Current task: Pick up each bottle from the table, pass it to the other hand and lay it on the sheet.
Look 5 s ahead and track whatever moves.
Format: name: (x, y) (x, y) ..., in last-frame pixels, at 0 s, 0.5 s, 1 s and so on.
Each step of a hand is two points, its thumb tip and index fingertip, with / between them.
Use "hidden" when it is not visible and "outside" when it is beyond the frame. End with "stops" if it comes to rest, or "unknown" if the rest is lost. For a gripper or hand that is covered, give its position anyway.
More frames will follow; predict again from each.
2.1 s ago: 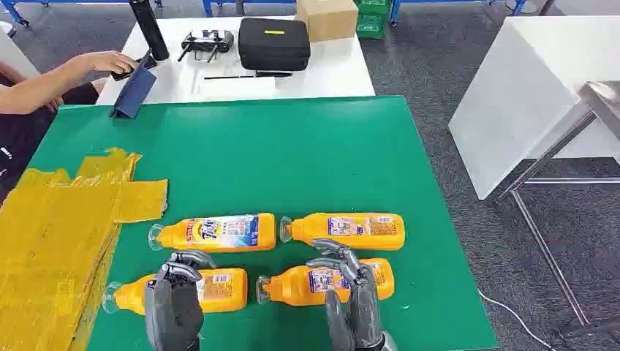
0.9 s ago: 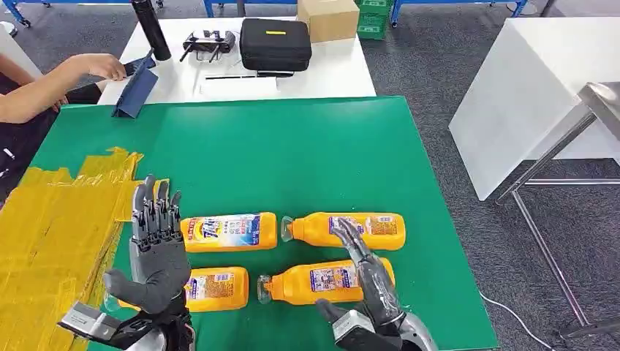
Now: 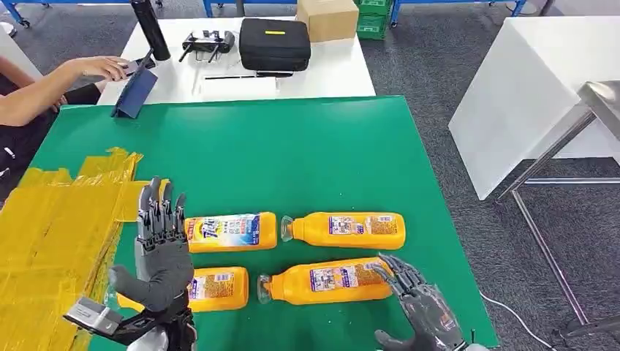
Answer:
orange detergent bottle: (328, 283) (328, 283) (328, 283) (328, 280) (326, 275) (294, 275) (325, 247) (260, 225) (250, 243) (240, 261) (194, 238)
left robot hand: (112, 272)/(144, 190) (116, 270)/(147, 189) (124, 261)/(156, 184) (134, 251)/(167, 177) (147, 240)/(181, 170) (131, 251)/(146, 191) (159, 252)/(147, 200) (243, 276)/(209, 224) (246, 280)/(222, 228) (250, 285)/(236, 232) (208, 258)/(189, 207)
right robot hand: (378, 335)/(369, 266) (374, 330)/(368, 264) (362, 328)/(351, 266) (358, 308)/(342, 258) (351, 299)/(341, 254) (324, 312)/(326, 255) (330, 292)/(349, 229) (286, 276)/(287, 216) (277, 291)/(273, 234) (269, 306)/(259, 253) (256, 298)/(247, 244)
person's right hand: (112, 76)/(129, 63) (116, 77)/(127, 68) (110, 55)/(124, 68) (111, 55)/(125, 69) (114, 62)/(129, 75) (122, 52)/(135, 63) (126, 50)/(139, 61) (124, 48)/(137, 60) (124, 48)/(137, 59) (125, 47)/(137, 57) (120, 49)/(133, 62)

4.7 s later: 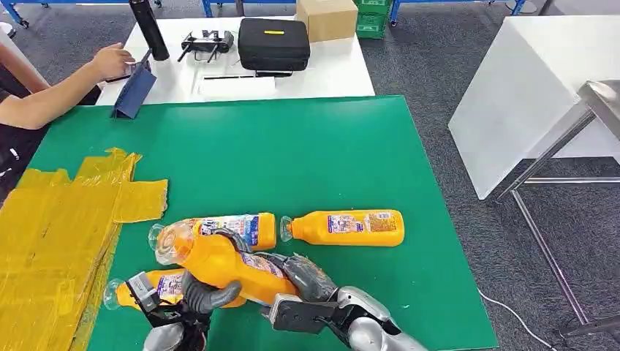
orange detergent bottle: (228, 265) (172, 220) (116, 176) (115, 182) (122, 190) (121, 191) (133, 156) (145, 122) (146, 125) (146, 124) (136, 100)
orange detergent bottle: (178, 291) (178, 291) (178, 291) (178, 291) (178, 291) (178, 291) (177, 292) (176, 293) (180, 291) (194, 264) (208, 247)
left robot hand: (238, 285)/(227, 231) (188, 239)/(164, 191) (138, 193)/(102, 151) (147, 196)/(133, 154) (156, 203)/(150, 162) (148, 206)/(136, 159) (149, 194)/(131, 152) (147, 176)/(127, 139) (114, 151)/(105, 106) (49, 200)/(23, 172) (10, 252)/(7, 187)
right robot hand: (263, 309)/(252, 255) (251, 290)/(244, 237) (238, 271)/(237, 219) (197, 288)/(191, 225) (191, 301)/(176, 235) (202, 324)/(179, 262) (202, 329)/(181, 275) (202, 328)/(184, 280) (214, 321)/(191, 274) (215, 301)/(214, 255) (238, 300)/(236, 240)
person's right hand: (121, 45)/(134, 59) (120, 51)/(132, 64) (118, 58)/(130, 69) (115, 54)/(127, 67) (112, 53)/(124, 66) (114, 53)/(127, 66) (114, 53)/(127, 66) (114, 54)/(126, 67) (106, 50)/(121, 63) (117, 90)/(128, 99) (117, 97)/(137, 109)

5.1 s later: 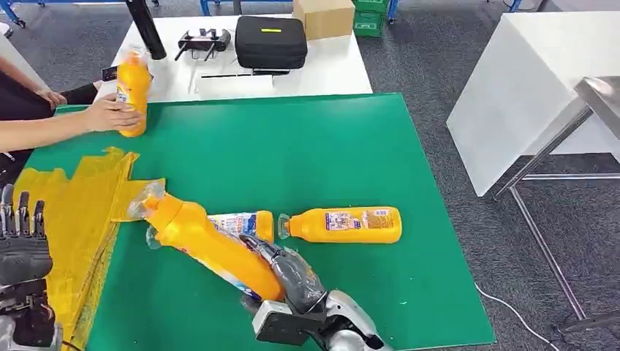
orange detergent bottle: (134, 94) (139, 89) (143, 84) stops
orange detergent bottle: (210, 244) (195, 247) (180, 249) (124, 265) (122, 248) (122, 248) (111, 268) (114, 269) (109, 263) (76, 227) (43, 191)
left robot hand: (4, 262)/(8, 186) (34, 292)/(54, 210) (64, 323)/(99, 235) (112, 309)/(134, 229) (150, 287)/(148, 206) (161, 284)/(158, 204) (142, 295)/(152, 214) (141, 295)/(146, 232) (134, 287)/(131, 238) (102, 248)/(78, 198) (70, 208)/(24, 158)
right robot hand: (244, 302)/(240, 238) (233, 301)/(226, 237) (221, 301)/(212, 236) (184, 315)/(163, 251) (180, 303)/(165, 239) (176, 300)/(163, 239) (170, 315)/(155, 254) (173, 317)/(160, 257) (184, 310)/(175, 250) (230, 269)/(229, 208) (277, 228)/(283, 166)
person's right hand: (116, 96)/(139, 109) (111, 74)/(129, 85) (106, 51)/(120, 61) (108, 48)/(120, 58) (110, 51)/(122, 61) stops
person's left hand: (65, 98)/(54, 108) outside outside (50, 91)/(45, 97) stops

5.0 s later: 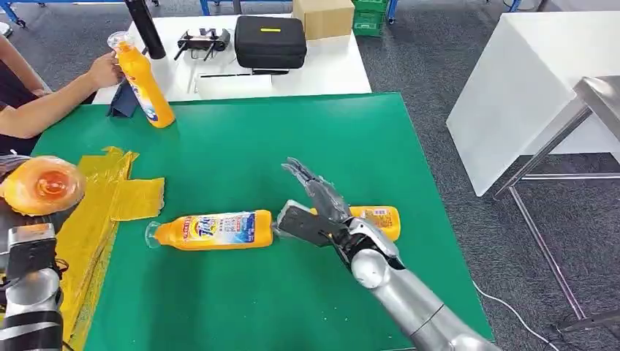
orange detergent bottle: (43, 191) (116, 174) (148, 186) (156, 191) (163, 196) (171, 199) (176, 200) (187, 194) (186, 198) (184, 200) (164, 196)
orange detergent bottle: (211, 231) (211, 231) (211, 231) (212, 231) (212, 232) (212, 233) (211, 236) (207, 240) (203, 244) (201, 249) (200, 243)
left robot hand: (70, 208)/(24, 158) (128, 196)/(118, 152) (158, 202)/(153, 167) (164, 207)/(167, 168) (170, 213)/(180, 170) (177, 218)/(194, 170) (182, 219)/(200, 169) (182, 218)/(201, 171) (174, 224)/(197, 179) (189, 196)/(189, 147) (141, 159)/(120, 121)
right robot hand: (277, 228)/(283, 166) (258, 224)/(255, 159) (230, 250)/(222, 188) (239, 253)/(232, 195) (248, 256)/(243, 201) (255, 259)/(251, 207) (254, 267)/(248, 213) (252, 273)/(244, 217) (248, 278)/(239, 221) (243, 281)/(238, 226) (242, 276)/(239, 223)
person's right hand: (112, 52)/(123, 62) (112, 52)/(123, 62) (112, 52)/(123, 62) (107, 49)/(120, 58) (102, 46)/(117, 54) (89, 44)/(107, 50) (72, 90)/(88, 96) (71, 101)/(88, 109) (63, 113)/(80, 123) (93, 169)/(107, 162) (93, 183)/(107, 171)
person's left hand: (51, 91)/(45, 97) (51, 91)/(45, 97) (51, 91)/(45, 97) (51, 91)/(44, 97) (50, 90)/(44, 96) (49, 90)/(44, 96) (66, 99)/(55, 106) stops

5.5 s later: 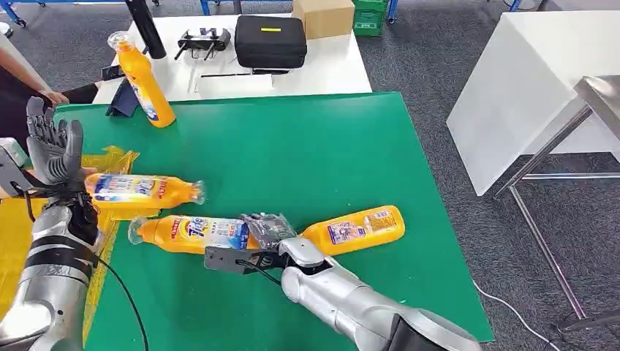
orange detergent bottle: (139, 191) (54, 187) (60, 165) (92, 105) (119, 99) (124, 94) (116, 94) stops
orange detergent bottle: (199, 235) (202, 185) (230, 165) (176, 188) (128, 230) (132, 234) (133, 243) (133, 249) (138, 247) (128, 225) (95, 242)
left robot hand: (76, 123)/(35, 99) (46, 167)/(5, 155) (66, 267)/(75, 180) (131, 255)/(129, 192) (136, 265)/(131, 196) (139, 268)/(134, 197) (147, 273)/(145, 198) (151, 275)/(151, 208) (161, 270)/(154, 219) (155, 240)/(100, 216) (122, 254)/(93, 220)
right robot hand: (242, 269)/(242, 217) (244, 239)/(248, 188) (263, 224)/(274, 175) (231, 245)/(230, 188) (204, 275)/(193, 220) (198, 284)/(192, 230) (197, 291)/(191, 237) (195, 296)/(190, 242) (197, 290)/(193, 240) (244, 260)/(241, 213) (333, 232)/(329, 185)
person's right hand: (82, 184)/(97, 172) (19, 189)/(31, 171) (42, 152)/(46, 175) (85, 120)/(109, 133) (116, 113)/(138, 123) (121, 110)/(144, 121) (111, 110)/(136, 123) (93, 92)/(106, 93) (76, 63)/(79, 53) (79, 62)/(95, 62) (81, 64)/(97, 64)
person's left hand: (68, 100)/(54, 109) (68, 100)/(54, 109) (64, 99)/(51, 108) (61, 99)/(52, 108) (66, 99)/(53, 108) (66, 99)/(53, 108) (65, 99)/(53, 107) (65, 99)/(53, 107) outside (56, 93)/(48, 99) (55, 93)/(47, 99)

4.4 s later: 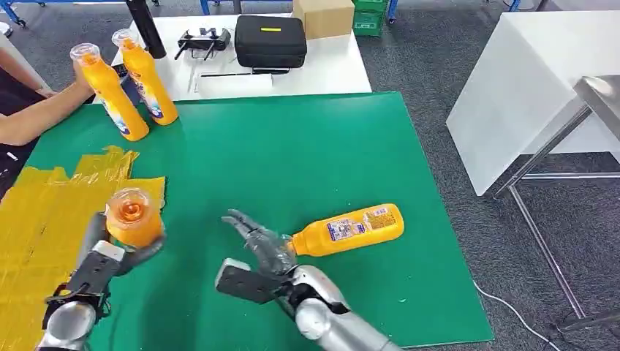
orange detergent bottle: (135, 222) (101, 238) (88, 243) (102, 231) (107, 225) (110, 223) (108, 227) stops
orange detergent bottle: (344, 232) (344, 232) (344, 231) (344, 228) (343, 223) (343, 223) (354, 228) (357, 230) (339, 227) (320, 225) (282, 220)
left robot hand: (162, 238)/(102, 215) (128, 251)/(94, 220) (115, 256)/(101, 217) (136, 239)/(130, 198) (160, 216)/(154, 177) (168, 206)/(157, 172) (160, 219)/(146, 187) (158, 217)/(146, 183) (161, 230)/(141, 183) (165, 242)/(136, 182) (180, 270)/(154, 200)
right robot hand: (227, 266)/(223, 218) (315, 238)/(311, 190) (363, 221)/(362, 174) (351, 232)/(346, 184) (344, 249)/(329, 199) (345, 248)/(333, 201) (376, 249)/(363, 203) (379, 252)/(367, 204) (359, 258)/(357, 211) (340, 264)/(348, 219) (298, 264)/(311, 215)
person's right hand: (78, 62)/(95, 62) (80, 63)/(97, 63) (84, 65)/(101, 65) (87, 66)/(105, 66) (88, 65)/(107, 64) (90, 64)/(111, 60) (60, 106)/(69, 114) (34, 144)/(39, 153) (29, 159)/(36, 164) (24, 175)/(34, 175) (56, 203)/(50, 215)
person's left hand: (56, 93)/(48, 99) (55, 93)/(47, 99) (57, 93)/(49, 99) (61, 92)/(52, 99) (62, 92)/(53, 99) (66, 94)/(57, 100) (70, 99)/(60, 107) (70, 99)/(58, 109) (67, 101)/(55, 111) stops

